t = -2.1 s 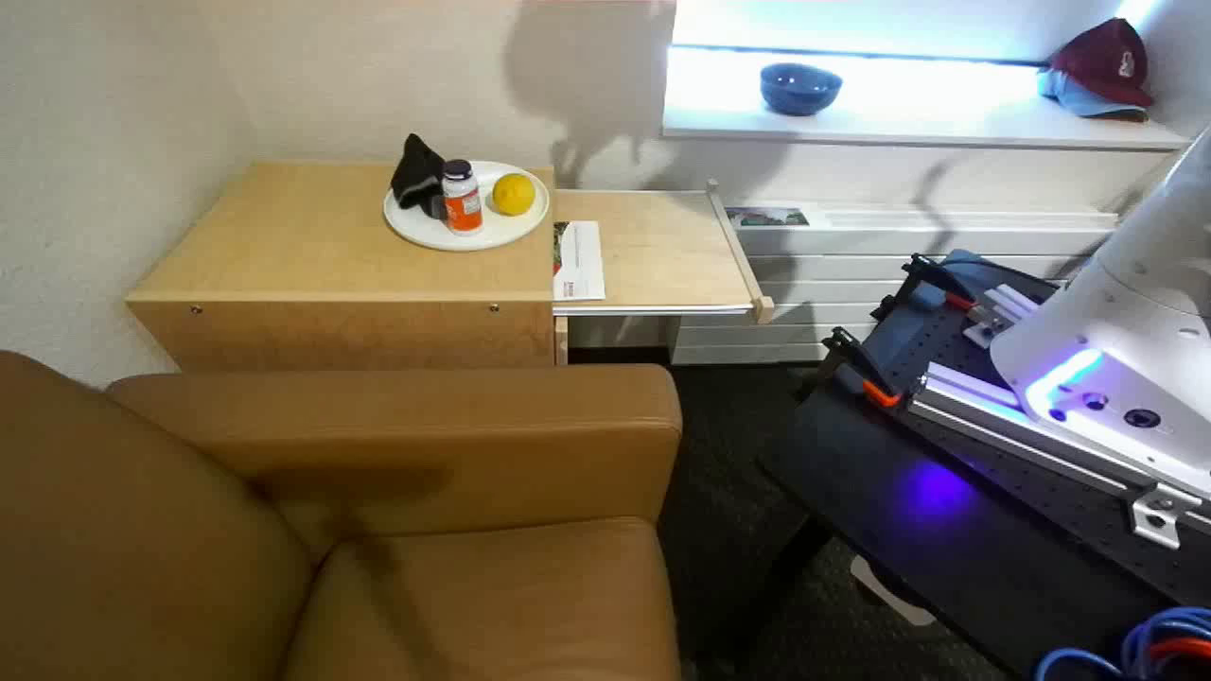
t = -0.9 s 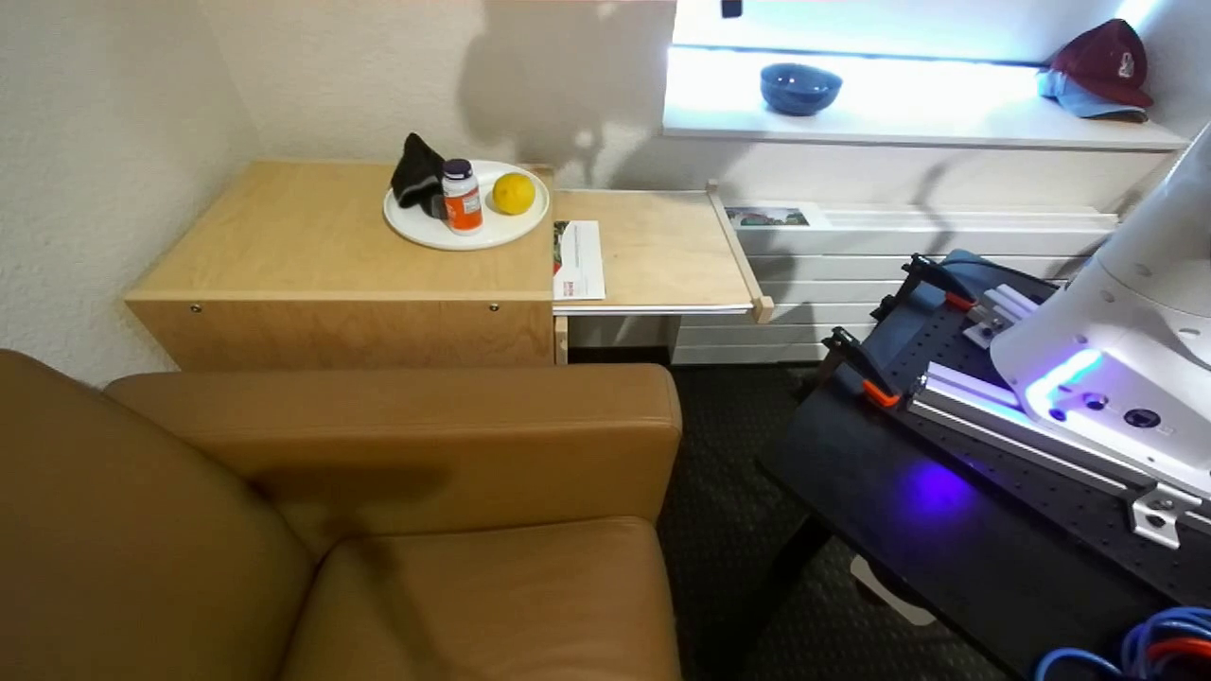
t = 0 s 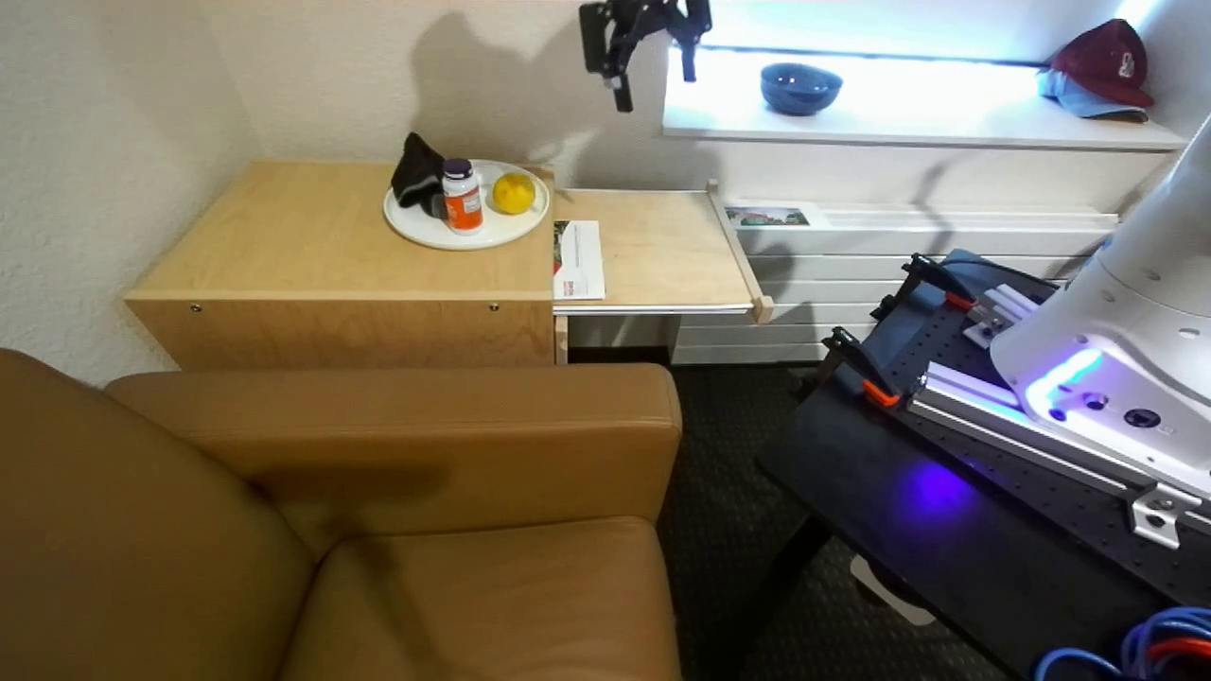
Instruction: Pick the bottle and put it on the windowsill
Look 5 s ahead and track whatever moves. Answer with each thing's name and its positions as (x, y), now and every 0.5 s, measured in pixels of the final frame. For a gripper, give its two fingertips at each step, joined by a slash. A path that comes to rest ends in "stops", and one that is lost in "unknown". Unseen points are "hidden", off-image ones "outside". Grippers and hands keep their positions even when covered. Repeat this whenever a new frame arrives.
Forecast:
gripper: (682, 86)/(625, 111) (601, 155)/(535, 163) (579, 154)/(510, 153) (527, 135)/(459, 115) (488, 140)/(426, 111) (467, 162)/(417, 132) (462, 155)/(411, 127) (492, 163)/(443, 139) (494, 182)/(446, 160) (494, 191)/(446, 169) (491, 202)/(449, 184)

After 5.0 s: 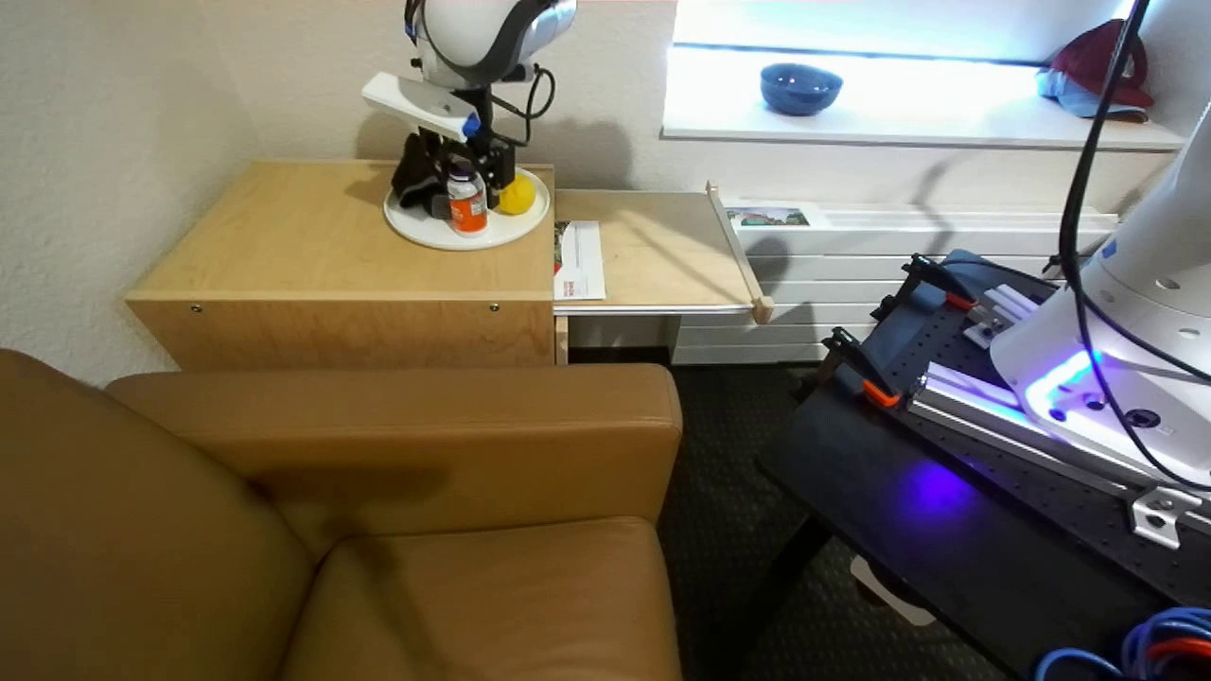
white pill bottle with orange label: (466, 199) (462, 191) (481, 112) (575, 68) (686, 72) (780, 86) (801, 75) (813, 37) (800, 42) (782, 60) (775, 69)
gripper: (491, 202)/(449, 184) (472, 194)/(444, 180) (494, 104)/(464, 88) (584, 59)/(556, 45) (696, 69)/(677, 54) (800, 82)/(789, 65) (800, 80)/(792, 62) (816, 29)/(820, 12) (793, 41)/(795, 25) (785, 60)/(786, 46) (776, 67)/(778, 54)

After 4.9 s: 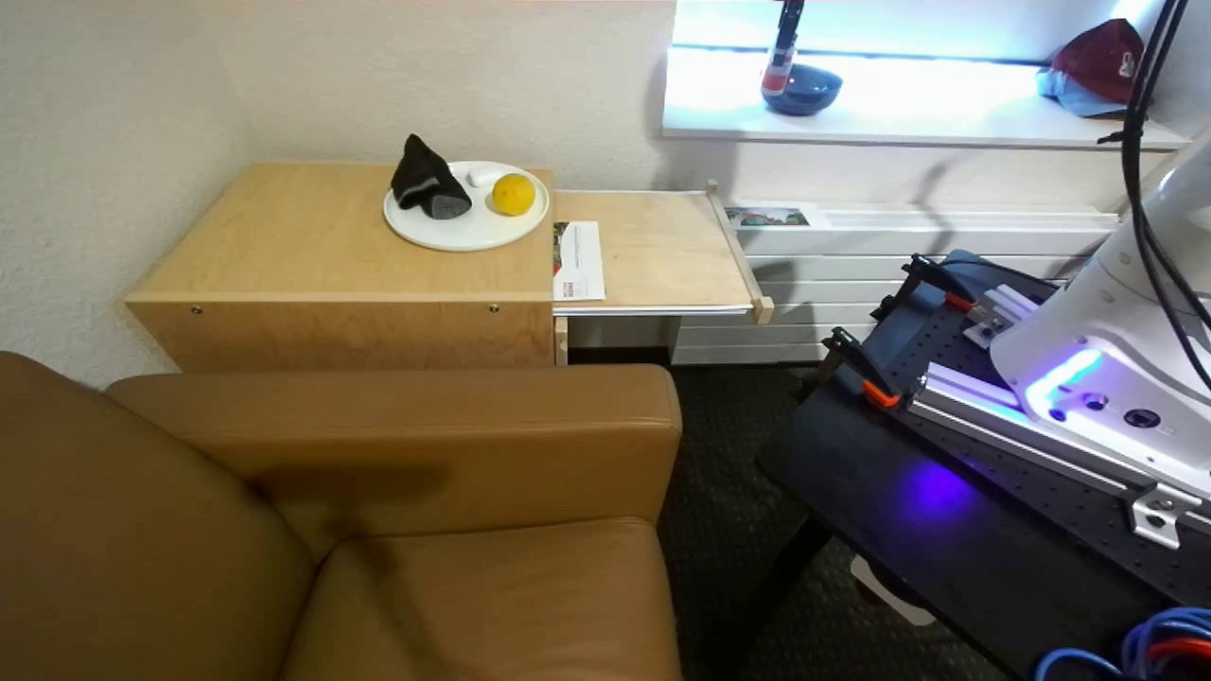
white pill bottle with orange label: (780, 66) (764, 76) (755, 87) (741, 92) (727, 97) (722, 100) (736, 97) (750, 95) stops
gripper: (778, 64)/(780, 51) (763, 73)/(766, 61) (754, 88)/(757, 76) (778, 94)/(782, 84) (772, 94)/(775, 84) (718, 94)/(720, 82) (750, 93)/(753, 81) (755, 93)/(759, 82) (752, 94)/(756, 83) (760, 97)/(769, 80) (765, 58)/(775, 40)

